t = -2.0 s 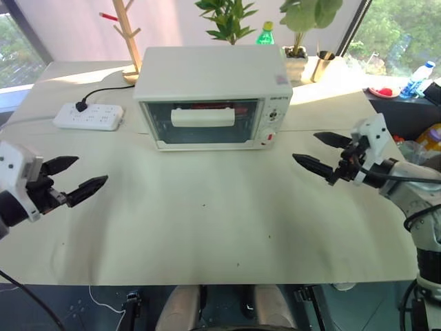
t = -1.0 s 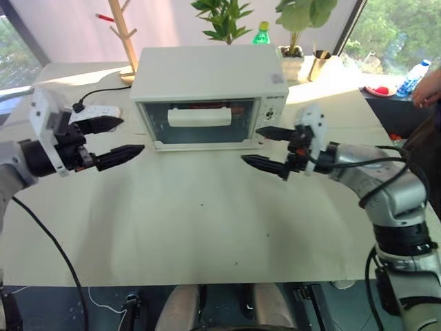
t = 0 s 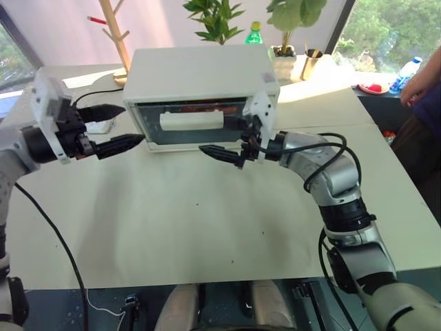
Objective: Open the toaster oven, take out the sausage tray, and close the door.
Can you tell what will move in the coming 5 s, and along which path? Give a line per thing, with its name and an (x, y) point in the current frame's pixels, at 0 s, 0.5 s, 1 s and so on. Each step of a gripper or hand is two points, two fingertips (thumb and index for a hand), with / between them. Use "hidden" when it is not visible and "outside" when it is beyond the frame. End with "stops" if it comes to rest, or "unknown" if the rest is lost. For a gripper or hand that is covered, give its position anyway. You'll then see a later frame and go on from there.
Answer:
glass oven door with white handle: (192, 126) (192, 135) (194, 139) (196, 142) (199, 158) (200, 168) (201, 172) (200, 170) stops
left gripper: (126, 109)/(145, 137) (149, 103)/(156, 116) (163, 106)/(166, 119) (166, 118)/(167, 130) (170, 150)/(173, 161) (178, 161)/(182, 172) (174, 164)/(178, 175) (166, 126)/(181, 148) (156, 117)/(167, 141) (156, 111)/(168, 136) (157, 108)/(168, 133)
right gripper: (215, 121)/(198, 147) (215, 140)/(197, 166) (216, 146)/(197, 172) (229, 147)/(212, 172) (266, 153)/(252, 179) (275, 152)/(260, 176) (269, 148)/(253, 172) (236, 122)/(218, 148) (214, 122)/(198, 137) (206, 123)/(191, 138) (198, 120)/(189, 138)
human hand: (411, 105)/(403, 106) (409, 107)/(401, 108) (415, 104)/(408, 105) (403, 104)/(395, 106) (407, 98)/(399, 100) (405, 105)/(396, 107) (413, 109)/(406, 111) (418, 105)/(411, 108) stops

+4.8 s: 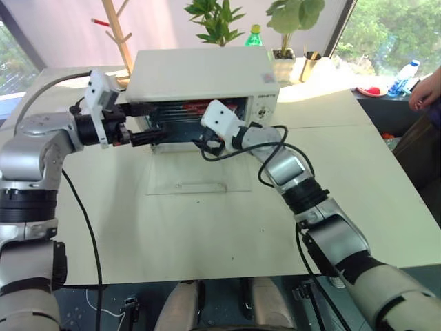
white toaster oven: (203, 98) (196, 99) (197, 98) (197, 95) (197, 93) (198, 93) (199, 92) (200, 92) (198, 93) (194, 93) (192, 93)
glass oven door with white handle: (198, 171) (194, 172) (195, 172) (191, 167) (189, 165) (189, 165) (188, 166) (188, 167) (187, 167) (184, 165) (182, 163)
metal sausage tray: (194, 110) (189, 108) (189, 107) (189, 105) (190, 104) (190, 106) (189, 109) (188, 111) (187, 109) (185, 106) (182, 109)
red skewered sausage: (203, 103) hidden hidden hidden hidden (194, 101) (194, 104) (194, 105) (193, 102) (190, 99) (186, 104)
red skewered sausage: (203, 107) (196, 103) (197, 102) hidden hidden (196, 104) (195, 107) (194, 110) (193, 106) (190, 103) (187, 109)
red skewered sausage: (217, 110) (210, 105) (210, 104) hidden hidden (208, 108) (207, 113) (207, 116) (206, 112) (202, 109) (199, 114)
left gripper: (156, 108)/(167, 134) (158, 108)/(168, 132) (154, 109)/(164, 131) (154, 111)/(165, 131) (155, 109)/(165, 129) (159, 105)/(170, 124) (165, 105)/(176, 123) (167, 106)/(177, 123) (162, 103)/(170, 121) (158, 99)/(168, 117) (157, 97)/(167, 115)
right gripper: (203, 121)/(191, 140) (191, 117)/(187, 134) (183, 115)/(180, 132) (179, 114)/(177, 127) (178, 114)/(177, 124) (178, 114)/(178, 121) (179, 118)/(178, 122) (179, 120)/(178, 124) (178, 117)/(177, 121) (175, 113)/(174, 117) (173, 116)/(172, 120)
human hand: (420, 108)/(413, 110) (414, 105)/(407, 107) (416, 106)/(409, 108) (417, 106)/(410, 108) (418, 106)/(410, 108) (417, 106)/(409, 108) (417, 106)/(409, 108) (416, 107)/(409, 109) (413, 104)/(405, 106) (409, 103)/(401, 105) (405, 101)/(398, 103)

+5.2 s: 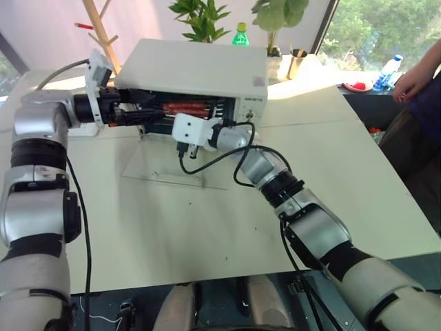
white toaster oven: (191, 93) (191, 96) (194, 97) (198, 96) (200, 96) (200, 97) (201, 97) (204, 97) (200, 97) (203, 99) (206, 99)
glass oven door with white handle: (181, 162) (183, 166) (185, 166) (189, 166) (189, 166) (189, 166) (190, 165) (192, 165) (189, 166) (192, 166) (195, 166)
metal sausage tray: (181, 110) (183, 115) (185, 117) (189, 120) (189, 123) (188, 124) (192, 128) (201, 150) (201, 159) (199, 165) (198, 167)
red skewered sausage: (185, 105) (185, 111) (187, 112) (189, 116) (191, 120) (190, 122) (194, 127) (201, 149) (201, 156) (196, 160) (196, 160)
red skewered sausage: (186, 111) (187, 117) (192, 119) (194, 122) (197, 127) (197, 129) (199, 133) (209, 154) (209, 161) (208, 166) (208, 167)
red skewered sausage: (198, 117) (199, 123) (204, 125) (209, 128) (211, 133) (214, 136) (216, 141) (226, 159) (227, 165) (227, 170) (226, 171)
left gripper: (156, 97)/(166, 114) (144, 108)/(157, 128) (139, 120)/(152, 139) (141, 101)/(154, 120) (146, 103)/(158, 122) (154, 103)/(165, 121) (155, 103)/(166, 121) (158, 105)/(168, 123) (139, 135)/(148, 147) (158, 167)/(153, 173) (155, 172)/(151, 179)
right gripper: (172, 117)/(171, 121) (175, 125)/(175, 129) (179, 127)/(179, 131) (184, 132)/(184, 135) (185, 136)/(186, 140) (187, 141)/(188, 145) (189, 146)/(191, 150) (200, 168)/(203, 173) (202, 175)/(206, 181) (201, 181)/(206, 187) (202, 183)/(207, 189)
human hand: (404, 100)/(396, 103) (406, 102)/(398, 104) (409, 104)/(402, 106) (413, 106)/(405, 108) (413, 107)/(406, 109) (413, 108)/(405, 110) (413, 108)/(406, 110) (416, 110)/(408, 112) (410, 108)/(402, 110) (410, 110)/(402, 112) (413, 112)/(405, 114)

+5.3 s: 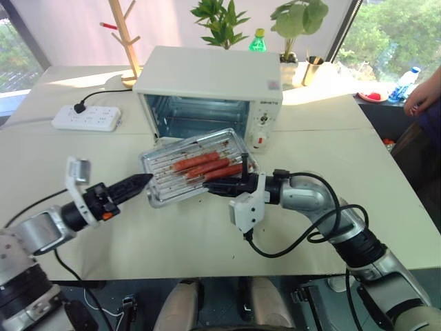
glass oven door with white handle: (196, 165) (194, 165) (194, 165) (194, 165) (196, 165) (197, 166) (198, 167) (201, 161) (200, 156) (199, 152) (198, 144)
metal sausage tray: (198, 168) (199, 169) (200, 167) (200, 167) (193, 174) (154, 189) (108, 206) (86, 204) (78, 198) (69, 198) (64, 207)
red skewered sausage: (195, 161) (196, 163) (199, 165) (200, 166) (195, 172) (161, 186) (120, 201) (99, 201) (93, 197) (85, 198) (79, 205)
red skewered sausage: (207, 168) (209, 169) (210, 170) (210, 171) (206, 176) (173, 188) (134, 201) (114, 200) (108, 194) (101, 194) (95, 199)
red skewered sausage: (226, 172) (228, 173) (230, 173) (230, 174) (225, 178) (192, 185) (154, 192) (136, 187) (129, 180) (121, 177) (114, 182)
left gripper: (154, 175)/(150, 182) (172, 179)/(167, 188) (176, 181)/(172, 188) (177, 182)/(174, 188) (174, 189)/(171, 194) (143, 207)/(142, 214) (104, 229)/(106, 237) (83, 229)/(86, 237) (76, 225)/(78, 233) (68, 225)/(71, 234) (65, 232)/(68, 239)
right gripper: (202, 184)/(207, 190) (203, 186)/(209, 191) (204, 187)/(209, 192) (203, 188)/(209, 193) (210, 172)/(210, 197) (232, 170)/(228, 196) (258, 173)/(249, 194) (253, 167)/(244, 188) (249, 160)/(239, 181) (246, 158)/(236, 179) (241, 164)/(233, 185)
human hand: (415, 113)/(407, 115) (412, 112)/(405, 114) (414, 112)/(407, 114) (415, 112)/(407, 114) (416, 114)/(409, 116) (418, 113)/(411, 115) (420, 112)/(412, 114) (424, 115)/(417, 117) stops

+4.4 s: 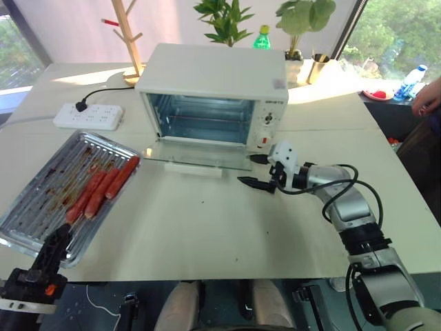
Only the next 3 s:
glass oven door with white handle: (199, 154) (198, 146) (199, 135) (202, 119) (203, 119) (202, 119) (199, 119)
metal sausage tray: (70, 197) (65, 205) (86, 207) (147, 199) (177, 198) (203, 197) (211, 197)
red skewered sausage: (86, 197) (80, 203) (99, 205) (155, 200) (182, 199) (207, 198) (216, 196)
red skewered sausage: (102, 192) (96, 198) (114, 202) (167, 202) (192, 203) (213, 204) (220, 202)
red skewered sausage: (123, 177) (115, 181) (133, 187) (187, 196) (210, 203) (229, 210) (235, 211)
left gripper: (69, 224)/(72, 232) (65, 231)/(69, 238) (83, 230)/(86, 236) (133, 216)/(132, 222) (159, 205)/(156, 211) (183, 196)/(179, 200) (189, 192)/(184, 196)
right gripper: (247, 157)/(236, 177) (242, 163)/(234, 184) (245, 162)/(237, 185) (261, 152)/(250, 176) (278, 163)/(264, 189) (290, 173)/(273, 201) (294, 176)/(275, 205)

